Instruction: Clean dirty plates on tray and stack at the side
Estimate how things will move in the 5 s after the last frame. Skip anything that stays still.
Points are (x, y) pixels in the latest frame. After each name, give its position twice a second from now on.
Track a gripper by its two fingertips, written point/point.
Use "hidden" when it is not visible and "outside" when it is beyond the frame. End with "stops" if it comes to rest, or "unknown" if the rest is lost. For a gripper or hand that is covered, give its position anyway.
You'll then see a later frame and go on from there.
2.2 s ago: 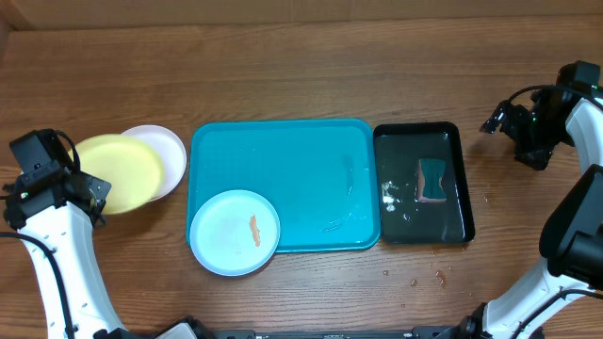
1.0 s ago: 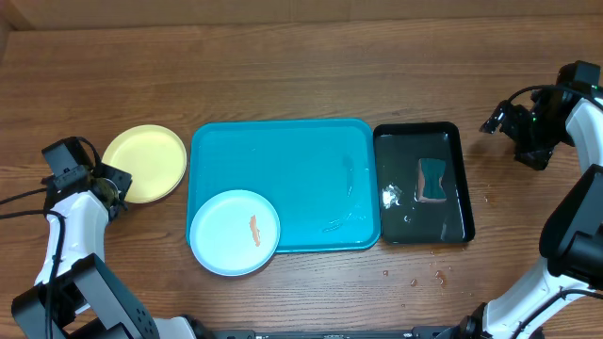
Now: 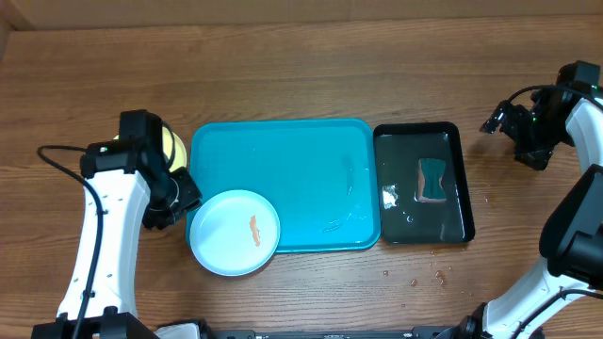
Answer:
light blue plate: (235, 233) (235, 233) (235, 233) (237, 230) (249, 219) (276, 196) (297, 187) (304, 189) stops
robot's left gripper: (178, 217)/(193, 207) (184, 233)/(196, 226) (191, 249)/(200, 244) (194, 254)/(198, 252) (209, 245)/(210, 245) (233, 214)/(233, 214) (260, 198)/(260, 198) (250, 185)/(265, 181) (255, 183)/(263, 182) (258, 189)/(263, 188) (259, 189)/(262, 189)

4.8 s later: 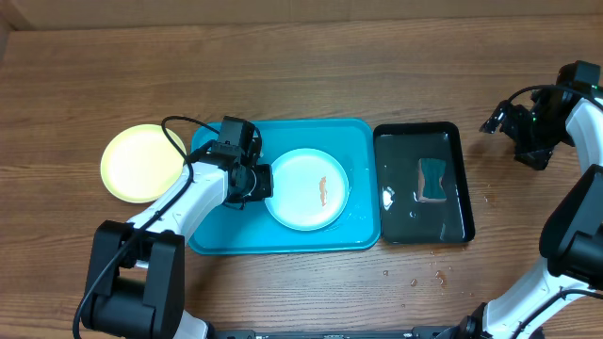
light blue plate: (306, 189) (303, 189) (294, 188) stops
robot's left gripper: (262, 190)/(264, 190) (259, 191)/(261, 191) (248, 189)/(251, 188) (246, 189)/(251, 188) (245, 191)/(252, 190) (245, 191)/(252, 190) (244, 193)/(252, 192) (245, 193)/(251, 192) (249, 193)/(249, 193) (252, 192)/(252, 192) (252, 191)/(254, 190)
robot's right gripper: (481, 131)/(515, 157) (481, 131)/(515, 157) (470, 138)/(500, 166) (443, 164)/(470, 185) (421, 169)/(452, 174) (425, 185)/(439, 188) (428, 184)/(429, 184) (424, 184)/(425, 184) (425, 177)/(425, 178) stops

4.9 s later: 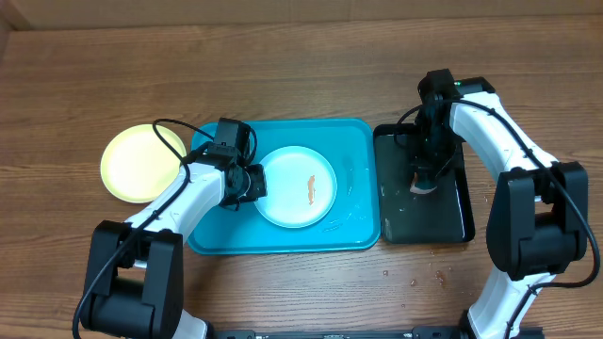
green sponge: (423, 173) (424, 173) (424, 172) (424, 171) (381, 161) (335, 163) (321, 174) (323, 177) (313, 180) (295, 183) (336, 179)
robot's right gripper: (421, 177)/(425, 177) (422, 192)/(423, 192) (424, 178)/(424, 178) (423, 174)/(423, 174) (402, 154)/(403, 154) (324, 164)/(325, 164) (327, 175)/(327, 175) (329, 177)/(330, 177) (322, 180)/(323, 180) (288, 195)/(289, 195) (334, 158)/(334, 158)

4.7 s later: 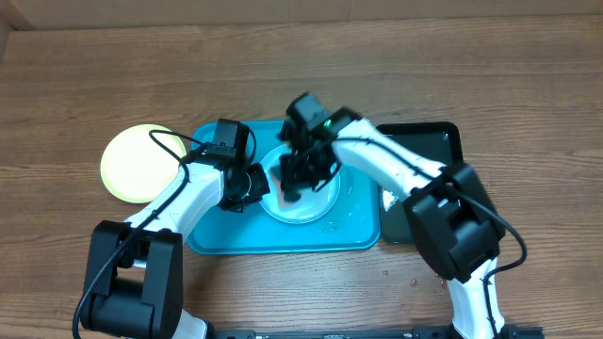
light blue plate: (299, 183) (299, 183) (298, 183) (297, 184) (296, 184) (304, 175) (326, 150) (353, 134) (405, 153) (437, 132) (434, 131)
green sponge: (288, 184) (368, 176) (431, 171) (428, 173) (424, 175) (423, 176) (423, 176) (423, 176) (423, 176) hidden hidden
robot's left gripper: (257, 194)/(258, 194) (257, 195)/(259, 194) (256, 195)/(259, 194) (251, 197)/(264, 193) (250, 202)/(260, 198) (255, 193)/(255, 193) (256, 153)/(256, 153) (317, 130)/(317, 130) (362, 137)/(362, 137) (398, 129)/(398, 129) (394, 132)/(394, 132)
robot's right gripper: (287, 186)/(288, 186) (384, 162)/(385, 162) (428, 175)/(428, 175) (417, 173)/(441, 173) (464, 147)/(508, 161) (515, 136)/(557, 160) (520, 124)/(561, 148) stops

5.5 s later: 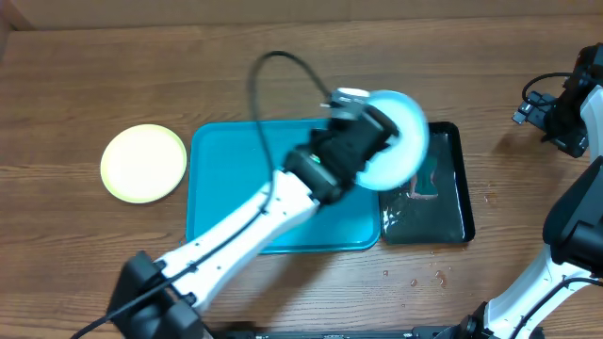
light blue plate: (383, 140) (165, 124) (143, 130) (136, 142) (130, 154) (133, 159) (140, 162) stops
robot's left gripper: (328, 130)/(328, 130) (130, 158)/(130, 158) (115, 166)/(116, 166) (105, 162)/(105, 162) (111, 187)/(111, 187) (115, 191)/(115, 191) (113, 194)/(124, 173) (154, 153)/(188, 130) (164, 152)/(198, 129) stops
robot's right gripper: (520, 124)/(561, 147) (520, 124)/(561, 148) (520, 124)/(561, 148) (520, 124)/(561, 148) (520, 124)/(561, 148) (520, 124)/(561, 148) (520, 124)/(561, 147) (520, 124)/(561, 148) (520, 124)/(561, 148) (520, 124)/(561, 148) (548, 69)/(601, 96)

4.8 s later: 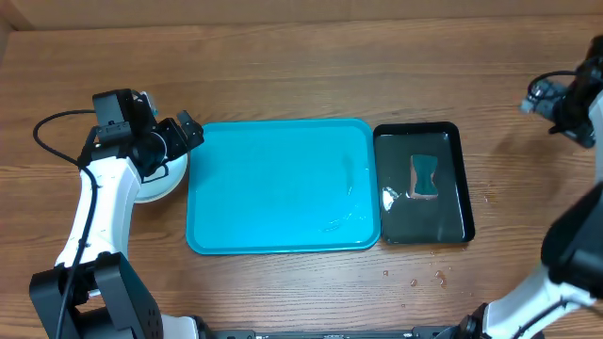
robot's left gripper: (164, 151)/(199, 129) (165, 151)/(199, 129) (165, 151)/(199, 129) (165, 152)/(199, 129) (165, 152)/(199, 129) (165, 152)/(199, 129) (165, 152)/(199, 129) (165, 152)/(199, 129) (165, 152)/(199, 129) (169, 124)/(211, 108) (146, 154)/(202, 153)
robot's right gripper: (530, 106)/(574, 131) (510, 79)/(583, 87) (592, 216)/outside (513, 182)/(585, 167) (472, 184)/(528, 175) (442, 187)/(493, 180) (427, 198)/(477, 186) stops

